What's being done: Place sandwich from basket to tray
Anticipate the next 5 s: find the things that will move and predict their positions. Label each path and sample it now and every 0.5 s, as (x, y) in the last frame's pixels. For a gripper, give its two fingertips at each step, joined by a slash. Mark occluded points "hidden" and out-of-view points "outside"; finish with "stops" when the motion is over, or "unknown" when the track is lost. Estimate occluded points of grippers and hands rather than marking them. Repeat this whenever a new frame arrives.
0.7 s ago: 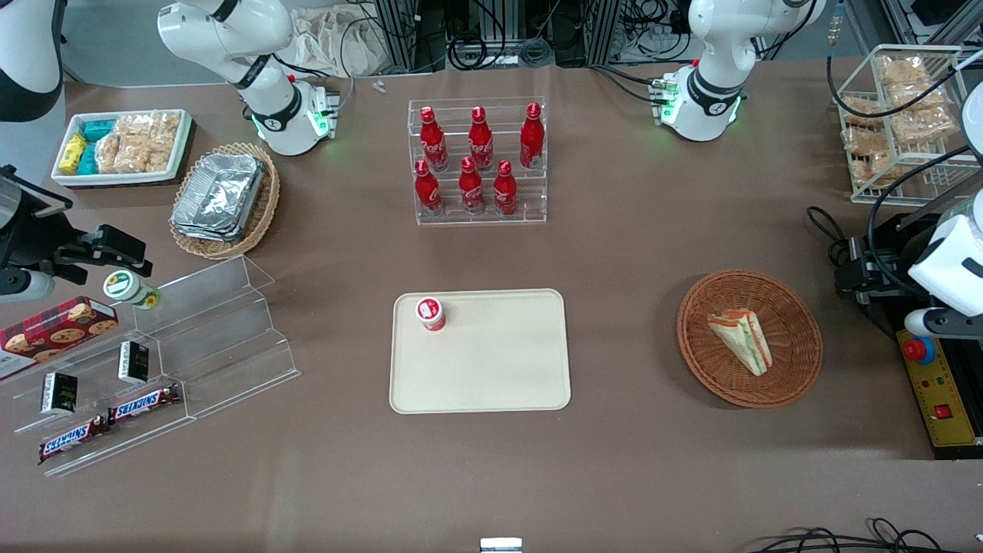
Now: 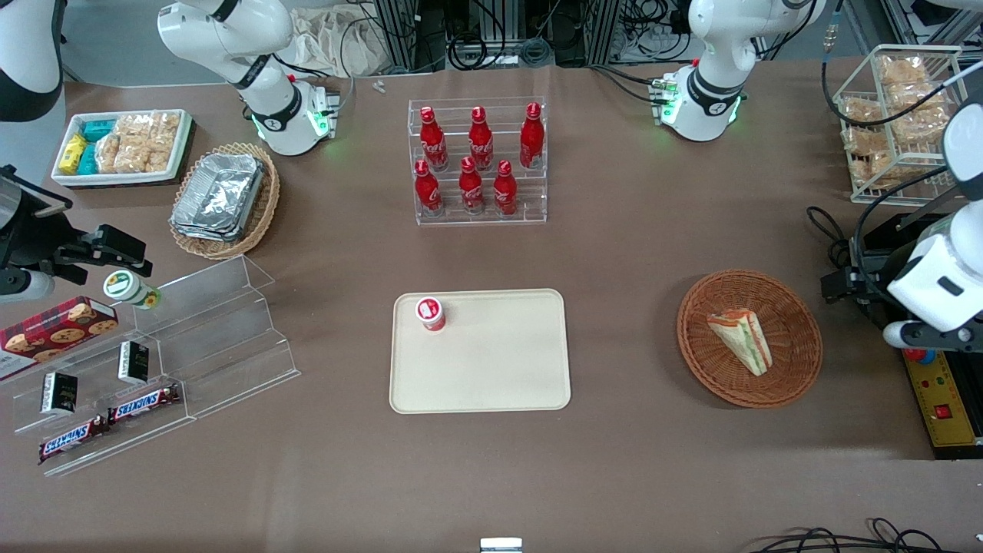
wrapped triangular sandwich: (743, 338) (743, 338) (743, 338) (743, 338) (743, 338) (743, 338) (743, 336) (744, 327) (745, 317) (738, 309) (673, 315)
gripper: (826, 300)/(890, 302) (789, 319)/(845, 319) (766, 319)/(814, 316) (751, 340)/(796, 331) (737, 349)/(778, 334) (737, 353)/(773, 334) (741, 348)/(776, 328) (737, 348)/(765, 329) (741, 341)/(749, 336) (748, 308)/(755, 305) (701, 299)/(709, 297)

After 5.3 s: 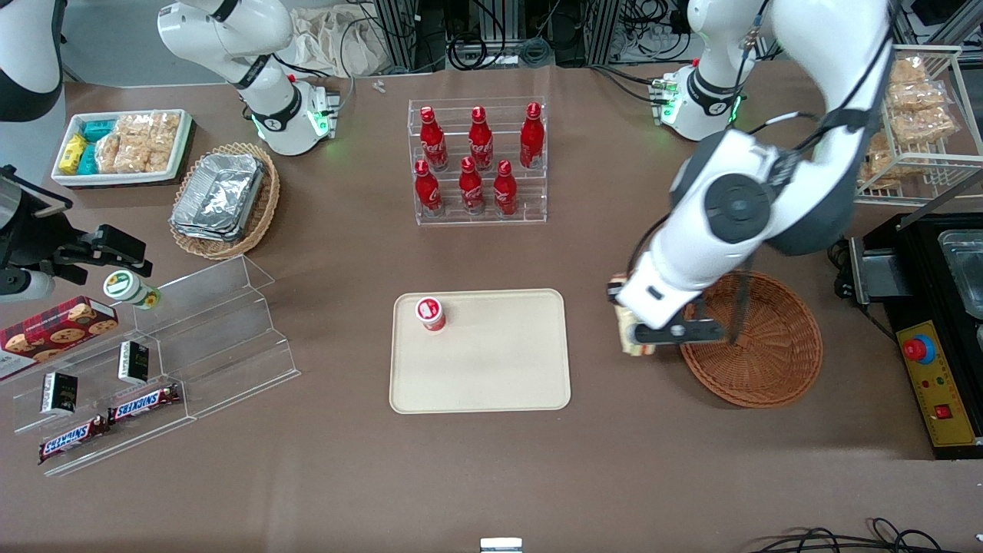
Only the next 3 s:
wrapped triangular sandwich: (633, 318) (594, 325) (555, 332) (545, 335) stops
gripper: (634, 309)/(642, 308) (569, 325)/(577, 325) (549, 334)/(556, 334) (543, 334)/(554, 335) (534, 337)/(572, 340) (582, 327)/(627, 326) (654, 315)/(704, 313)

